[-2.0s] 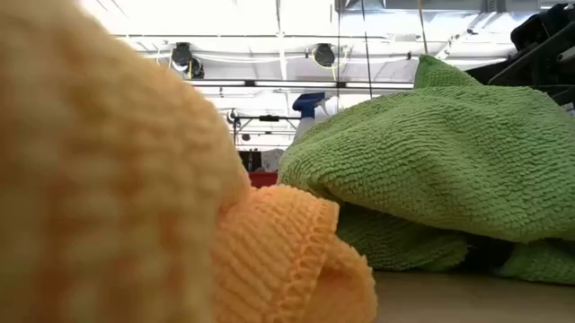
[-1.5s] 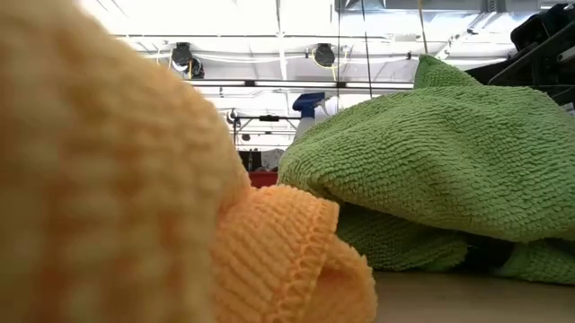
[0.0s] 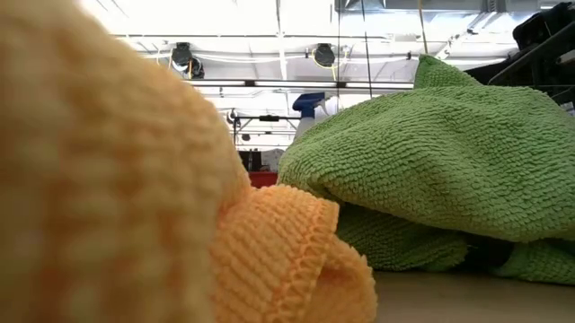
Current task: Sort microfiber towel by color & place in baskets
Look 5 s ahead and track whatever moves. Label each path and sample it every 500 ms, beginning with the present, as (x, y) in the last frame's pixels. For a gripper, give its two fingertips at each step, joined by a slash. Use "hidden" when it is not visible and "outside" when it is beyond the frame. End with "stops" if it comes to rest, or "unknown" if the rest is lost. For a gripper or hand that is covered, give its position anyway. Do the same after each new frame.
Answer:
robot's left gripper: (143, 79)/(142, 78) (143, 79)/(142, 78) (144, 77)/(143, 76) (148, 80)/(147, 80) (153, 75)/(152, 74) outside (204, 30)/(204, 27) (236, 66)/(235, 64) (254, 75)/(254, 74) (250, 85)/(250, 84) (250, 85)/(250, 84)
robot's right gripper: (461, 75)/(461, 76) (464, 46)/(463, 46) outside outside (363, 13)/(363, 13) (353, 57)/(353, 57) (357, 139)/(357, 139) (363, 157)/(363, 157) (345, 150)/(349, 154) (320, 144)/(330, 147) (290, 187)/(307, 186)

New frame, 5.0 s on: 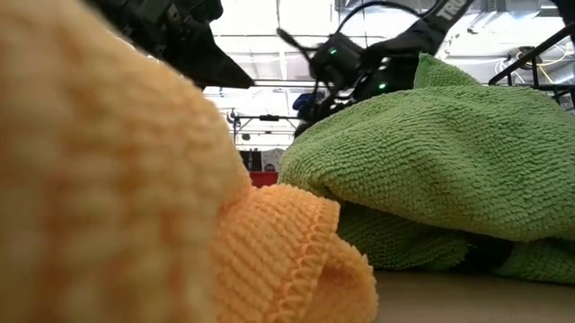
orange microfiber towel: hidden hidden (292, 197) (296, 153) (304, 91) (322, 61) (333, 43) (336, 39) (338, 29) (350, 19) (341, 15)
robot's left gripper: (250, 85)/(250, 84) (245, 90)/(244, 88) (244, 90)/(244, 89) (247, 89)/(247, 88) (262, 29)/(260, 20) outside (303, 14)/outside (302, 23)/outside (309, 0)/outside outside outside
robot's right gripper: (290, 187)/(307, 186) (288, 219)/(303, 215) (295, 218)/(296, 218) (294, 146)/(294, 146) (305, 75)/(305, 75) (315, 33)/(315, 33) (329, 1)/(329, 1) outside outside outside outside/(462, 32)

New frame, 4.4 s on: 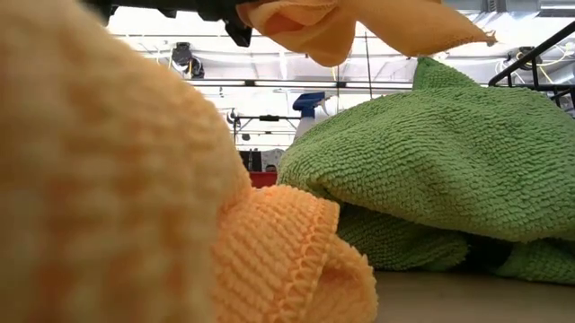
orange microfiber towel: (352, 20) (343, 16) (334, 12) (331, 11) (342, 12) (343, 11) (329, 7) (318, 3) (319, 3) (377, 7) (430, 14)
robot's left gripper: outside outside outside outside outside outside outside outside outside (284, 7)/outside (281, 37)/(284, 16)
robot's right gripper: outside (485, 1)/(457, 35) outside outside outside outside/(408, 0) outside outside outside outside outside

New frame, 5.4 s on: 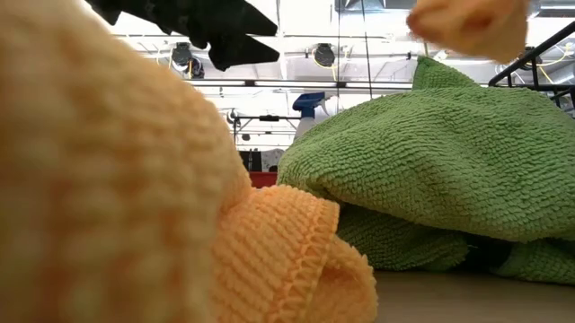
orange microfiber towel: (473, 20) (455, 84) hidden hidden hidden hidden hidden hidden hidden hidden hidden
robot's left gripper: (278, 56)/(274, 32) (278, 58)/(272, 32) (278, 58)/(272, 34) (276, 55)/(268, 29) (273, 48)/(260, 19) (271, 51)/(258, 23) stops
robot's right gripper: outside (446, 74)/(446, 74) (427, 115)/(427, 115) (422, 158)/(424, 157) (430, 167)/(435, 165) (460, 147)/(471, 140) (443, 129)/(450, 128) (467, 181)/(468, 180) (458, 155)/(458, 155) (456, 187)/(456, 187) (456, 162)/(456, 162)

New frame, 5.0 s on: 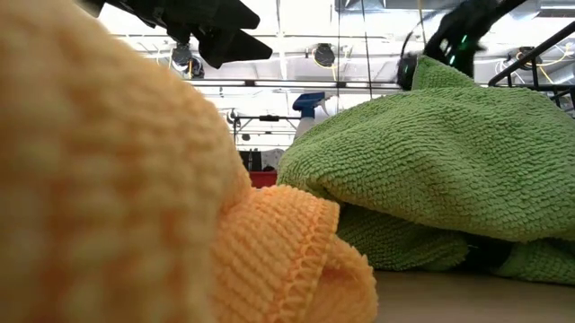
orange microfiber towel: (146, 196) (146, 196) (146, 196) (161, 193) (176, 183) (194, 148) (212, 113) (219, 94) (215, 94) (217, 83) (216, 78)
green microfiber towel: (446, 179) (446, 179) (446, 179) (444, 181) (441, 183) (438, 185) (435, 186) (432, 187) stops
robot's left gripper: (271, 53)/(257, 26) (218, 44)/outside (168, 85)/(96, 10) (156, 224)/(101, 239) (120, 298)/(117, 301) (170, 2)/(169, 2) outside (211, 2)/(210, 1) outside outside outside
robot's right gripper: (456, 162)/(456, 162) (453, 106)/(453, 106) (423, 84)/(423, 84) (416, 85)/(416, 85) (396, 52)/(396, 52) outside outside outside outside/(229, 13) (191, 19)/(200, 31) (212, 35)/(212, 35)

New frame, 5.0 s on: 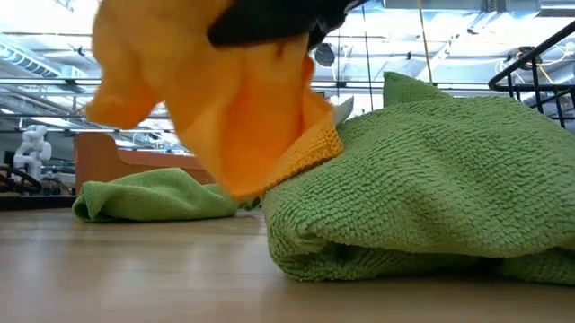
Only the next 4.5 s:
orange microfiber towel: (216, 78) (254, 65) (274, 53) (291, 42) (312, 46) (306, 48) (314, 37) (318, 40) (318, 44) (304, 41)
robot's right gripper: (212, 35)/(212, 35) (256, 11)/(257, 11) outside outside outside (299, 10)/(299, 10) outside outside outside/(310, 1) (341, 15)/(345, 27)

